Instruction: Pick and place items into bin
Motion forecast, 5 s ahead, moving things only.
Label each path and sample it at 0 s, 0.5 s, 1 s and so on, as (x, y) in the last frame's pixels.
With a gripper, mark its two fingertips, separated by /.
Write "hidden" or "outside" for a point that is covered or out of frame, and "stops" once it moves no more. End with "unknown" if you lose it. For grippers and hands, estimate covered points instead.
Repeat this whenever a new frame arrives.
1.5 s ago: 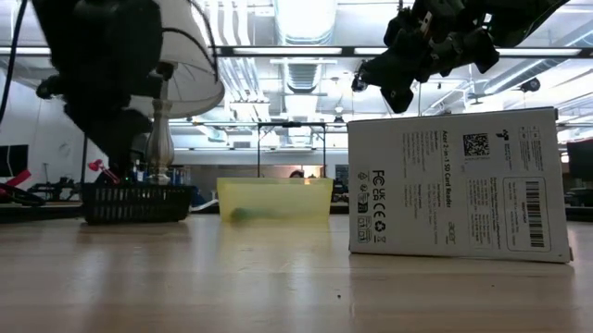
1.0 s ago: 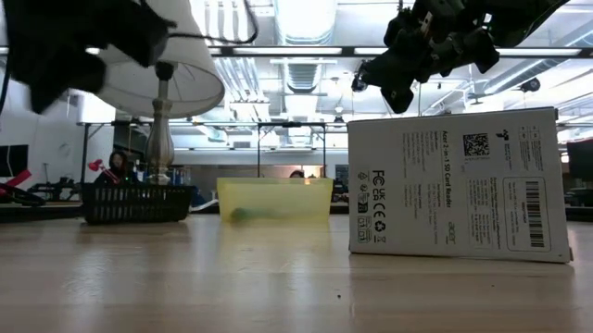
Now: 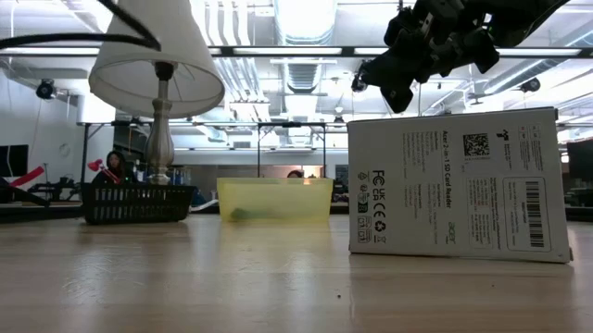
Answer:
small black and white item: hidden hidden hidden hidden hidden (95, 188) (155, 157) (157, 170) hidden hidden hidden
robot's left gripper: outside outside outside outside outside (100, 182)/(99, 182) (165, 141)/(173, 143) (158, 159)/(167, 163) (151, 156)/(174, 166) (261, 62)/(269, 47) (265, 11)/(266, 9)
robot's right gripper: (363, 71)/(361, 78) (363, 72)/(361, 78) (363, 72)/(361, 79) (363, 73)/(361, 79) (364, 74)/(362, 81) (364, 74)/(362, 81) (364, 74)/(362, 81) (364, 74)/(362, 81) (364, 74)/(362, 81) (364, 74)/(362, 81) (375, 38)/(372, 48)

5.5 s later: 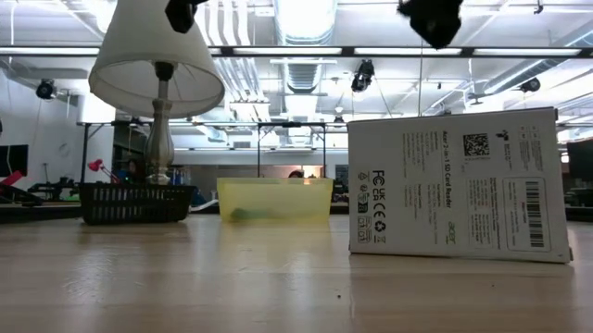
white Acer card reader box: (458, 185) (458, 185) (458, 185) (457, 186) (419, 176) (385, 156) (382, 164) hidden hidden hidden hidden
robot's left gripper: outside outside outside outside outside (239, 0)/(239, 0) (240, 0)/(240, 0) (240, 0)/(240, 0) (239, 4)/(239, 4) (239, 4)/(239, 4) (241, 9)/(241, 9)
robot's right gripper: outside/(399, 16) outside/(425, 43) (444, 97)/(432, 124) (462, 139)/(446, 156) (427, 157)/(427, 158) (392, 133)/(394, 133) (385, 150)/(387, 150) (373, 145)/(386, 149) (443, 18)/(433, 41) outside outside

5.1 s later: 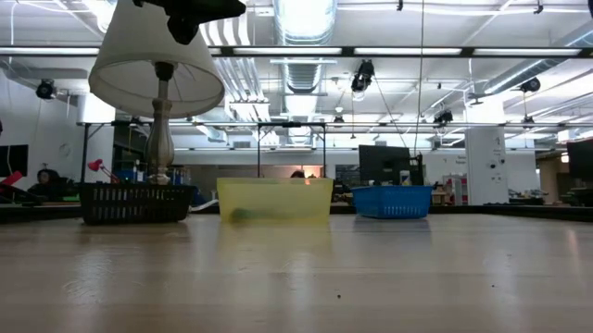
white cardboard box: hidden hidden (554, 150) (383, 125) (384, 158) (381, 173) (395, 197) stops
robot's left gripper: (241, 9)/(241, 9) (240, 14)/(240, 14) (239, 17)/(239, 17) (239, 17)/(239, 17) (239, 16)/(239, 16) (239, 16)/(239, 16) (239, 16)/(239, 16) outside outside outside (140, 62)/(140, 62)
robot's right gripper: outside outside (555, 110)/(554, 110) (384, 101)/(384, 102) (384, 136)/(384, 136) (378, 155)/(381, 156) (378, 146)/(389, 156) (351, 5)/(351, 13) (446, 7)/(446, 7) (471, 33)/(471, 33) (468, 76)/(468, 76)

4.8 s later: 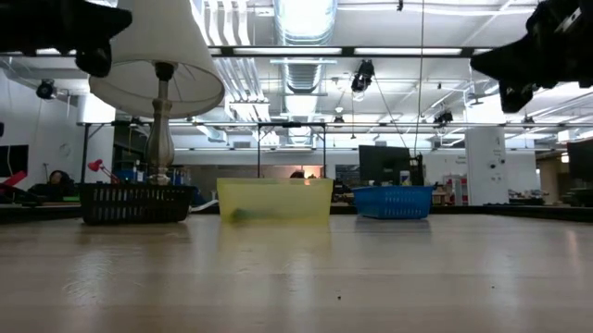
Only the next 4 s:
robot's left gripper: (135, 25)/(135, 25) (147, 85)/(147, 85) stops
robot's right gripper: (469, 62)/(469, 62) (468, 82)/(468, 82) stops

